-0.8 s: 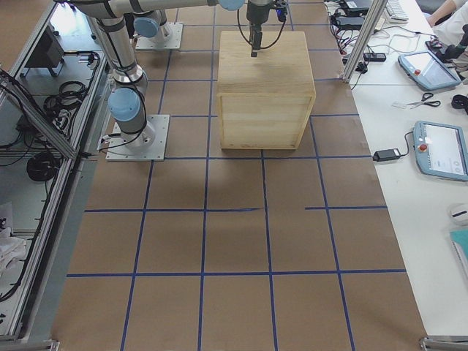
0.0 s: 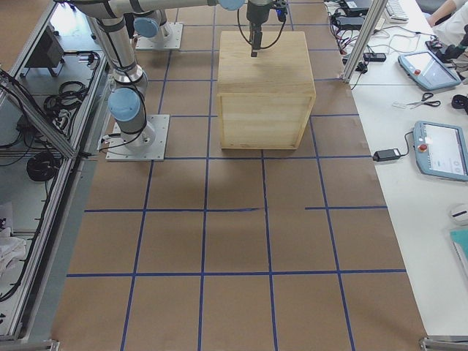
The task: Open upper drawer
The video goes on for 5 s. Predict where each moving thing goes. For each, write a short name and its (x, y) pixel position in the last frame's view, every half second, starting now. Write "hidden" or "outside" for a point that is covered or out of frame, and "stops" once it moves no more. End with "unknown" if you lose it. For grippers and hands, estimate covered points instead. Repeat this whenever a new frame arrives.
light wooden drawer: hidden hidden hidden hidden hidden hidden (262, 47) (261, 40) (261, 33) (261, 28) (261, 28)

